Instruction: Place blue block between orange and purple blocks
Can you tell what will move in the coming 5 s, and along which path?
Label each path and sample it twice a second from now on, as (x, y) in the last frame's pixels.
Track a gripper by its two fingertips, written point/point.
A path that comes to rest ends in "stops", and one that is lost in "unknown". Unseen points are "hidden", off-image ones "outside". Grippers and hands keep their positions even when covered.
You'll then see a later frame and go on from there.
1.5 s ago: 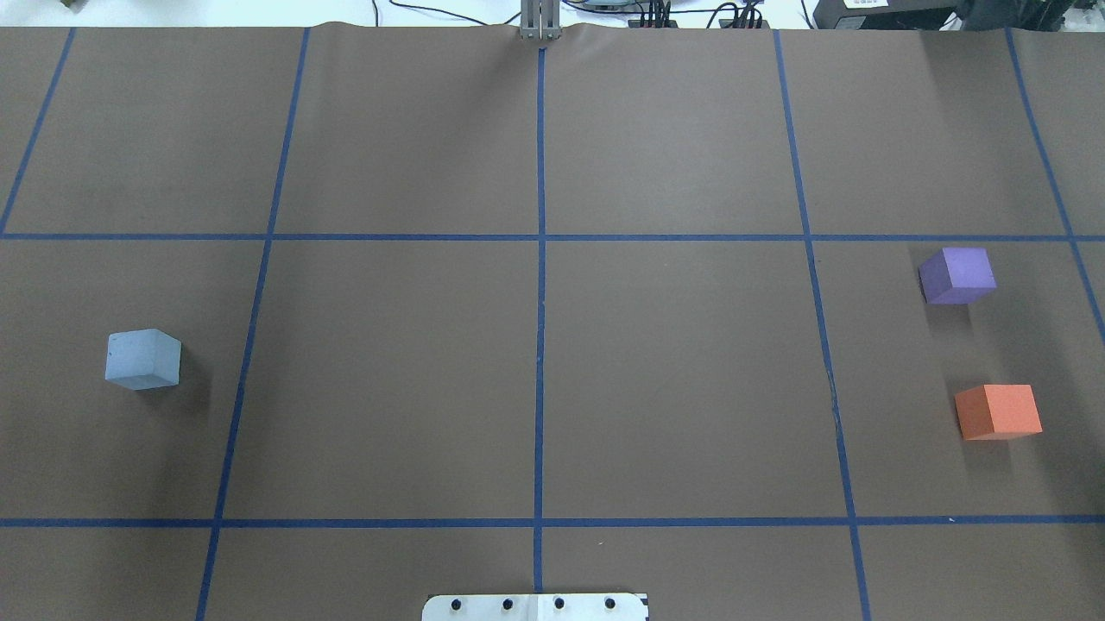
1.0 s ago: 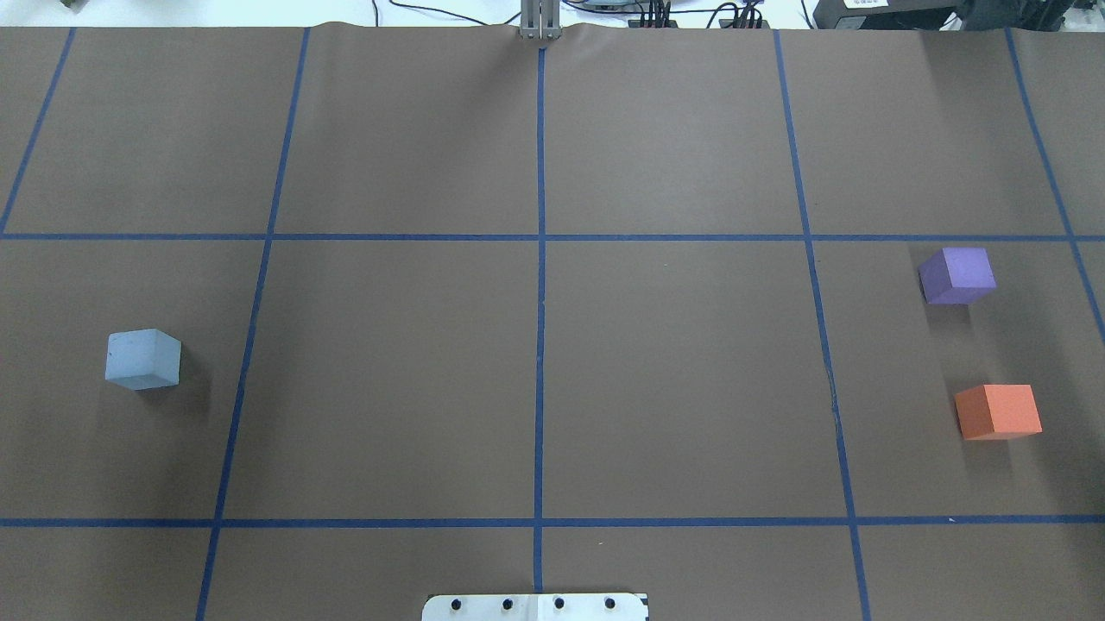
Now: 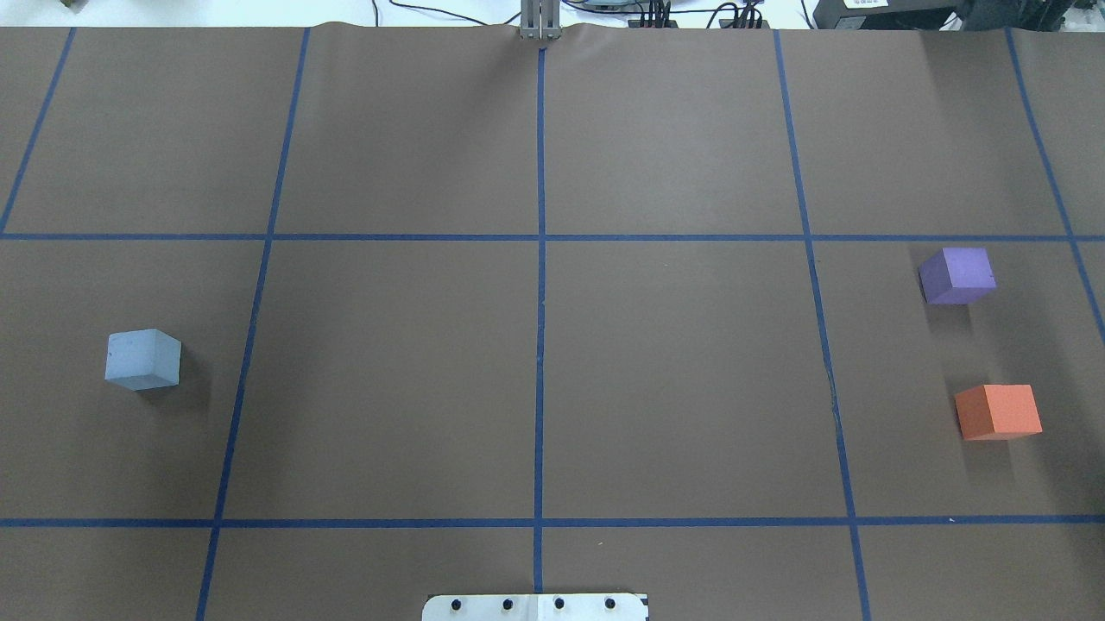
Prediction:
light blue block: (143, 359) (143, 359) (143, 359) (143, 359) (150, 357) (194, 340) (340, 306) (481, 321) (524, 334) (534, 340) (535, 342)
robot's left gripper: outside outside (65, 321)/(132, 315) (104, 352)/(170, 346) (115, 359)/(177, 356) (177, 338)/(214, 337) (330, 302)/(368, 302) (476, 317)/(513, 317) (516, 338)/(554, 338) (494, 314)/(560, 320) (325, 269)/(390, 288)

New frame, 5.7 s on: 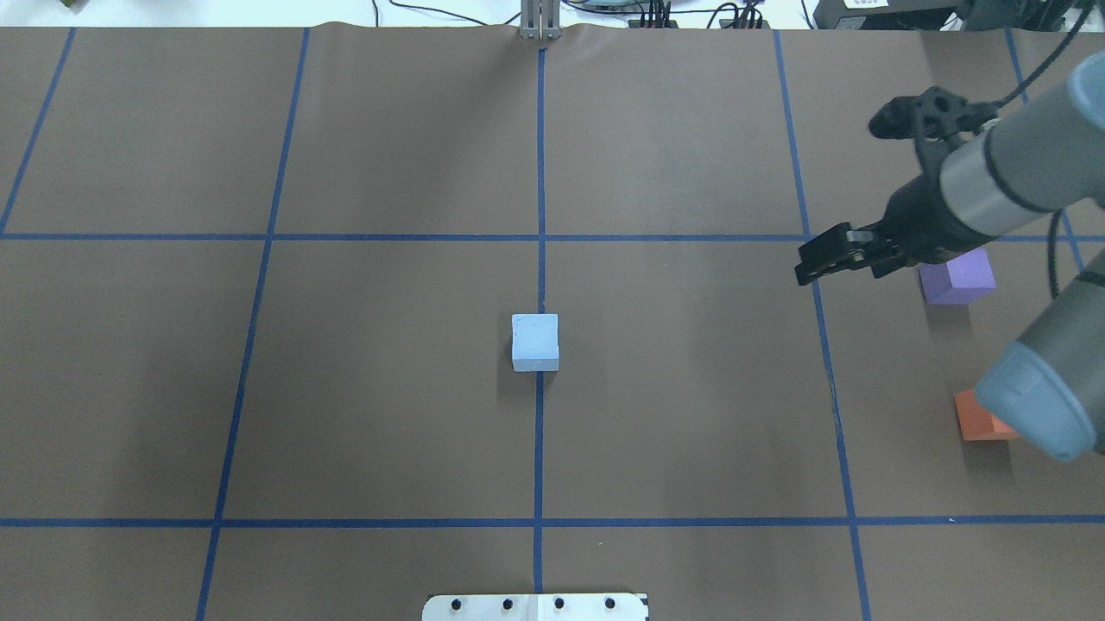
light blue block: (535, 342) (535, 342) (535, 342) (535, 342) (536, 342) (540, 341) (571, 323) (755, 289) (893, 293) (973, 323) (993, 332)
robot's right gripper: (802, 277)/(872, 270) (635, 326)/(707, 314) (544, 324)/(614, 312) (512, 336)/(577, 326) (508, 345)/(570, 335) (520, 343)/(559, 337) (591, 303)/(633, 297) (777, 269)/(819, 262) (917, 302)/(959, 297) (968, 329)/(1009, 326) (969, 332)/(1007, 331)

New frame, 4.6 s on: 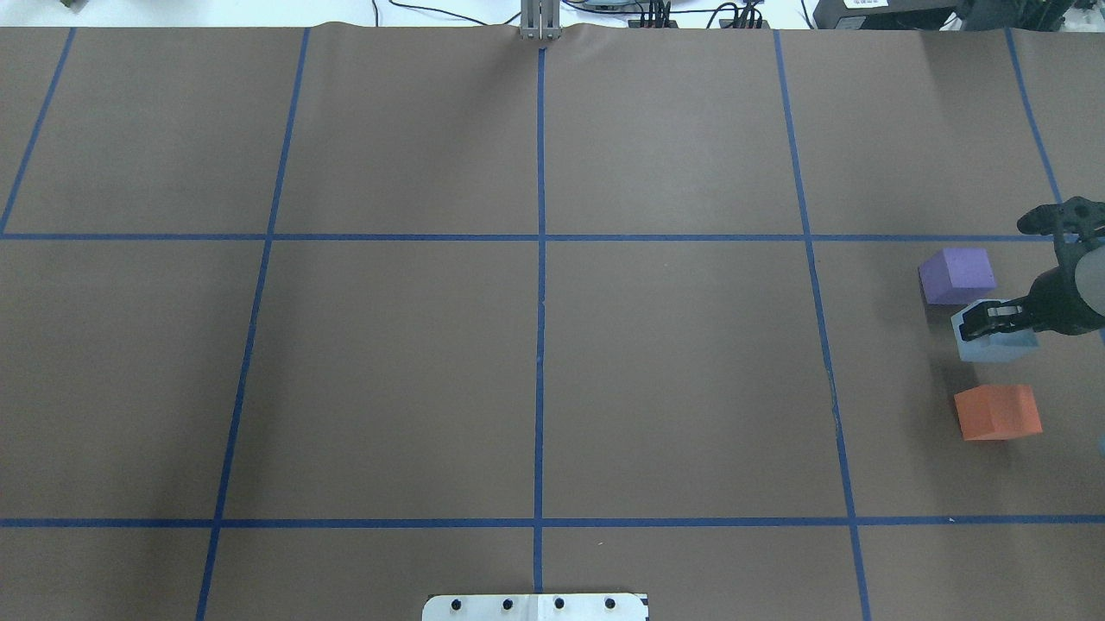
light blue block: (994, 331) (992, 332) (984, 334) (970, 335) stops
robot's right gripper: (969, 331)/(1009, 328) (968, 332)/(1005, 330) (958, 331)/(995, 329) (950, 328)/(1009, 323) (996, 307)/(1058, 301) outside outside stops

